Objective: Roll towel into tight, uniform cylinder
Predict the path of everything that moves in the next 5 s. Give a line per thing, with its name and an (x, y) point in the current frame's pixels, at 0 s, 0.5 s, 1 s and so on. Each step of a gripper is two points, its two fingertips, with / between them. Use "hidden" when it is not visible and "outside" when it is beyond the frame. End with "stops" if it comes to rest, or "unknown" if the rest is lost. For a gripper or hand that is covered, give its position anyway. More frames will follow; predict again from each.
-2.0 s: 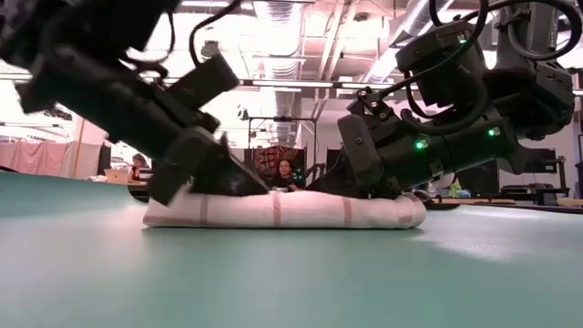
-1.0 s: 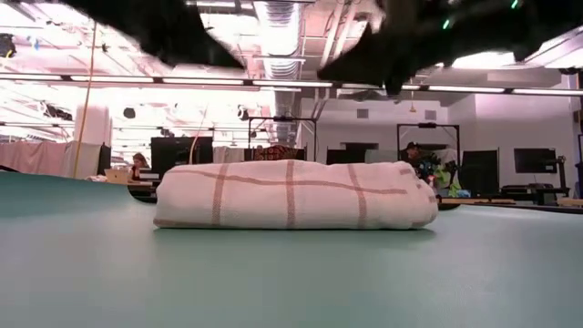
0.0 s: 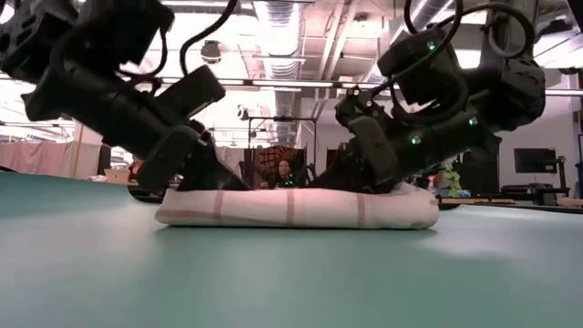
left gripper: (252, 193)/(251, 190) (232, 195)/(230, 192) (225, 180)/(222, 177) (253, 146)/(251, 144) (266, 193)/(265, 189) (262, 193)/(260, 190) (258, 184)/(256, 180) (259, 161)/(258, 157) (259, 138)/(259, 133) (260, 134)/(261, 130) (262, 161)/(262, 157)
right gripper: (303, 190)/(306, 187) (313, 191)/(316, 187) (321, 191)/(323, 188) (321, 191)/(323, 188) (325, 186)/(327, 183) (344, 166)/(347, 162) (361, 155)/(363, 152) (364, 168)/(366, 165) (367, 181)/(370, 177) (363, 186)/(366, 183) (349, 181)/(352, 178)

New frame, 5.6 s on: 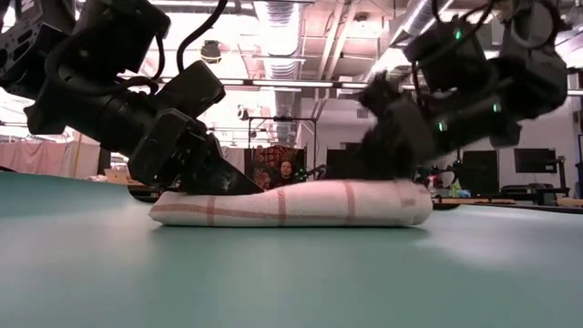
rolled white towel with red stripes: (292, 205) (300, 208) (306, 203) (307, 198) stops
left gripper: (264, 192)/(262, 190) (264, 192)/(262, 189) (250, 99)/(251, 95) (224, 47)/(225, 42) (146, 8)/(146, 3) (130, 41)/(130, 36) (115, 73)/(115, 68) stops
right gripper: (332, 175)/(334, 171) (335, 189)/(338, 186) (332, 171)/(335, 167) (338, 99)/(339, 96) (420, 36)/(421, 32) (448, 56)/(450, 53) (476, 77)/(478, 74) (477, 81)/(478, 78) stops

